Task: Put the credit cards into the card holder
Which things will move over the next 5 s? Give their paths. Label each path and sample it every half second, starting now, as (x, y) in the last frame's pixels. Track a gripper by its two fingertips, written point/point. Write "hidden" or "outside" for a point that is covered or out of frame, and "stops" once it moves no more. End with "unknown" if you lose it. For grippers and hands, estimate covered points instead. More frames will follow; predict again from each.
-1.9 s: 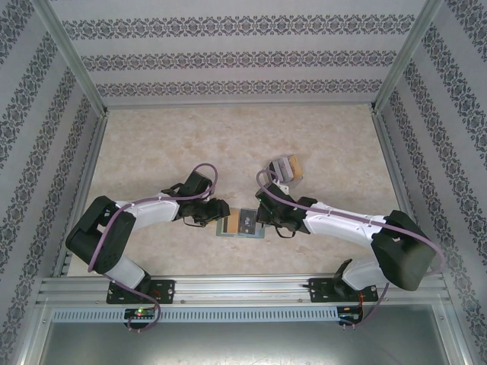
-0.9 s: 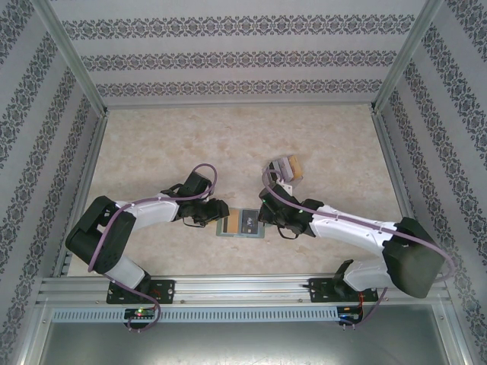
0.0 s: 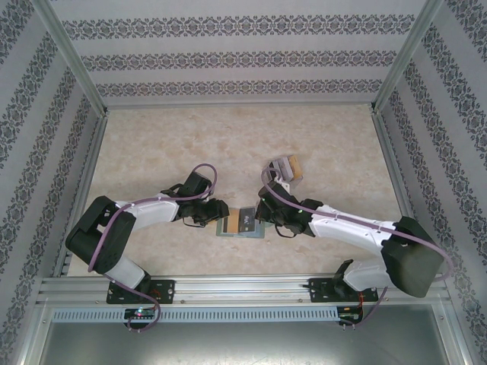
pale pink card with black stripe: (257, 211) (252, 209) (248, 209) (247, 209) (246, 213) (240, 216) (236, 217) (231, 217) (225, 218) stops
robot's left gripper: (218, 219)/(227, 215) (217, 219)/(227, 215) (210, 212)/(223, 207) (205, 209)/(219, 204) (206, 215)/(220, 210) (210, 221)/(220, 218) stops
robot's right gripper: (262, 209)/(262, 209) (256, 207)/(257, 207) (250, 207)/(251, 207) (249, 207)/(249, 207) (249, 208)/(249, 208) (245, 214)/(245, 214) (243, 213)/(244, 213) (238, 214)/(238, 214) (232, 216)/(232, 216) stops

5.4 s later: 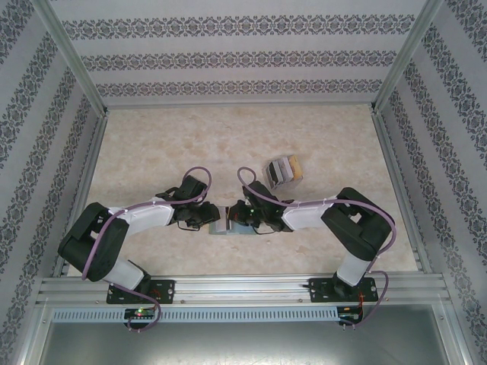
robot's left gripper: (211, 221)/(218, 218) (211, 221)/(218, 218) (211, 221)/(218, 218) (209, 216)/(220, 213) (226, 189)/(239, 185) (235, 186)/(248, 181) stops
robot's right gripper: (229, 217)/(229, 217) (229, 217)/(232, 218) (230, 219)/(230, 219) (241, 203)/(247, 205) (277, 170)/(286, 170) (274, 171)/(282, 169) (274, 174)/(282, 172) (276, 173)/(284, 170) (277, 171)/(284, 169) (279, 170)/(282, 169) (281, 168)/(281, 168)

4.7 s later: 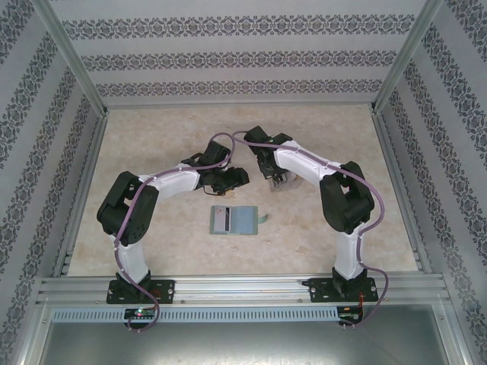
black credit card: (275, 176) (273, 168) (267, 161) (255, 158) (246, 156) (245, 155) (245, 155) (244, 156) (243, 159) (239, 169) (237, 174)
robot's left gripper: (234, 188)/(246, 183) (234, 188)/(247, 183) (231, 178)/(242, 168) (242, 159)/(247, 146) (246, 151)/(247, 147) (246, 150)/(246, 150) (245, 151)/(246, 149) (245, 151)/(246, 147) (244, 154)/(245, 151) (240, 164)/(240, 164) (237, 170)/(237, 169)
robot's right gripper: (280, 169)/(281, 168) (281, 166)/(281, 166) (281, 165)/(281, 165) (260, 159)/(261, 159) (254, 157)/(254, 157) (250, 156)/(252, 159) (244, 156)/(247, 159) (249, 155)/(252, 158) (257, 156)/(258, 156) (280, 161)/(280, 161) (283, 167)/(283, 167)

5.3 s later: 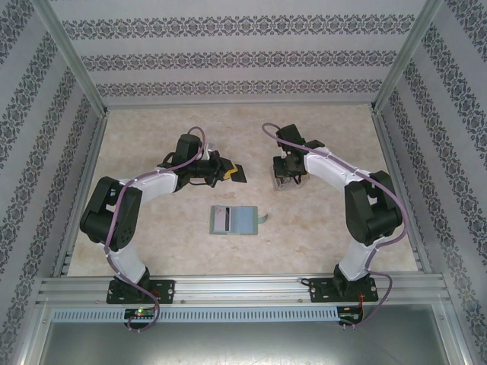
black credit card: (237, 173) (238, 171) (239, 167) (241, 160) (242, 163) (237, 182) (232, 202) (230, 214) (232, 216) (234, 218) (239, 219)
robot's left gripper: (237, 170)/(237, 170) (237, 170)/(237, 170) (240, 162)/(240, 162) (241, 157)/(241, 156) (240, 159)/(241, 156) (237, 164)/(237, 164) (224, 212)/(224, 212) (227, 213)/(227, 213) (227, 217)/(227, 217) (231, 219)/(231, 219) (237, 220)/(237, 219)
robot's right gripper: (283, 171)/(283, 171) (281, 171)/(286, 171) (248, 167)/(255, 170) (245, 163)/(245, 164) (249, 160)/(249, 160) (253, 168)/(258, 173) (249, 210)/(256, 212) (254, 215)/(261, 216) stops

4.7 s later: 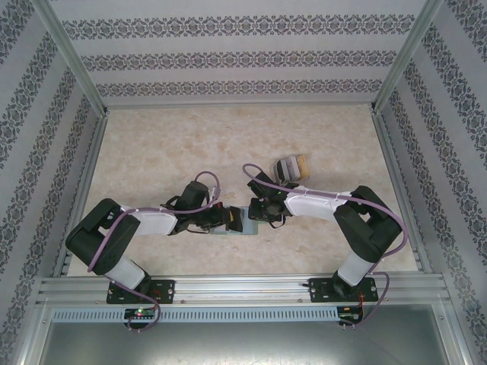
robot's left gripper: (232, 219)/(232, 219) (239, 219)/(240, 219) (235, 219)/(239, 217) (236, 220)/(242, 218) (238, 221)/(247, 219) (240, 221)/(249, 221) (239, 221)/(250, 220) (236, 221)/(245, 221) (236, 223)/(245, 222) (230, 208)/(244, 207) (229, 195)/(245, 192)
robot's right gripper: (253, 215)/(261, 216) (253, 214)/(261, 216) (254, 208)/(262, 210) (258, 215)/(261, 216) (258, 216)/(261, 216) (259, 215)/(261, 216) (259, 215)/(261, 216) (259, 215)/(260, 216) (258, 215)/(260, 216) (260, 198)/(267, 200) (285, 168)/(293, 169)

